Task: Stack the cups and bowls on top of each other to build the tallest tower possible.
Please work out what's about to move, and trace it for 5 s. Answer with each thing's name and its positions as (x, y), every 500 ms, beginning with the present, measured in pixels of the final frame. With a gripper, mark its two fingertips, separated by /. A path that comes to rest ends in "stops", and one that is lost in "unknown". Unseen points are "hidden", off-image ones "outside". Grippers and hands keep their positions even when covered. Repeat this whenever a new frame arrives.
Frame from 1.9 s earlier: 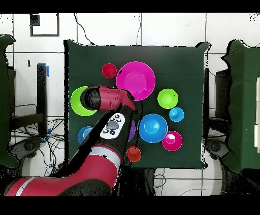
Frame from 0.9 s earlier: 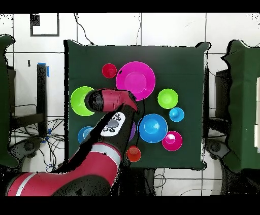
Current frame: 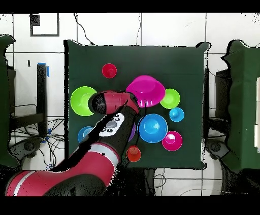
large magenta bowl: (145, 91) (147, 93) (148, 92) (148, 88) (146, 81) (142, 77) (135, 68) (128, 60) (121, 55) (117, 53) (116, 54)
gripper: (128, 94)/(128, 94) (130, 94)/(130, 94) (131, 93)/(131, 93) (131, 88)/(131, 88) (128, 82)/(128, 82) (122, 78)/(122, 78) (115, 72)/(115, 72) (108, 66)/(108, 66) (103, 63)/(103, 63) (100, 62)/(100, 62) (99, 65)/(99, 65)

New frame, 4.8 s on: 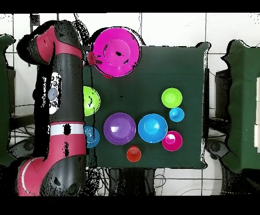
large magenta bowl: (116, 52) (116, 57) (115, 54) (114, 54) (110, 57) (104, 58) (102, 58) (103, 57) (105, 56) (107, 56) (110, 56)
gripper: (99, 63)/(99, 63) (99, 67)/(99, 67) (98, 65)/(98, 65) (97, 64)/(97, 64) (92, 67)/(92, 67) (86, 68)/(86, 68) (85, 68)/(85, 68) (85, 68)/(85, 68) (88, 65)/(88, 65) (90, 66)/(90, 66) (92, 65)/(92, 65)

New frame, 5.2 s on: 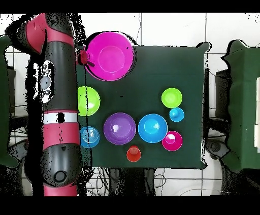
large magenta bowl: (110, 56) (110, 57) (110, 60) (110, 64) (110, 64) (113, 62) (114, 61) (105, 54) (97, 46) (109, 39) (113, 25)
red plastic cup: hidden hidden hidden hidden hidden hidden hidden (111, 68) (112, 60) (117, 58) (124, 54)
gripper: (92, 65)/(92, 65) (92, 66)/(92, 66) (93, 69)/(93, 69) (93, 72)/(93, 72) (92, 73)/(92, 73) (90, 73)/(94, 72) (89, 72)/(95, 71) stops

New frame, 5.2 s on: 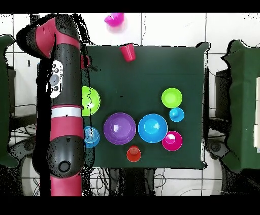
large magenta bowl: (114, 19) (107, 13) stops
red plastic cup: (128, 53) (132, 51) stops
gripper: (90, 71)/(96, 70) (89, 71)/(95, 70) (89, 69)/(96, 69) (95, 65)/(102, 65) (111, 70)/(119, 71) (135, 80)/(143, 81) (144, 88)/(152, 89) (145, 88)/(154, 88) (153, 87)/(161, 86) (159, 90)/(167, 90) (158, 90)/(166, 89)

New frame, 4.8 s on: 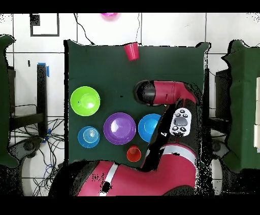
gripper: (159, 91)/(166, 90) (157, 89)/(165, 88) (155, 88)/(163, 87) (154, 90)/(162, 88) (156, 88)/(164, 87) (163, 94)/(171, 93) (161, 95)/(169, 93) (149, 90)/(157, 90) (131, 85)/(139, 86) (115, 85)/(123, 86) (97, 84)/(104, 85)

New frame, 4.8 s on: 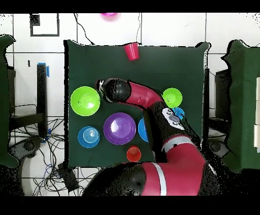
large green bowl: (85, 101) (85, 101) (85, 101) (85, 101) (85, 101) (91, 98) (97, 97) (99, 96) stops
gripper: (102, 84)/(110, 85) (85, 85)/(93, 86) (78, 87)/(86, 88) (75, 95)/(83, 95) (80, 96)/(88, 96) (93, 95)/(101, 95) (100, 98)/(107, 98) (100, 102)/(108, 101) (99, 101)/(107, 100) (101, 97)/(109, 96) (103, 97)/(111, 96)

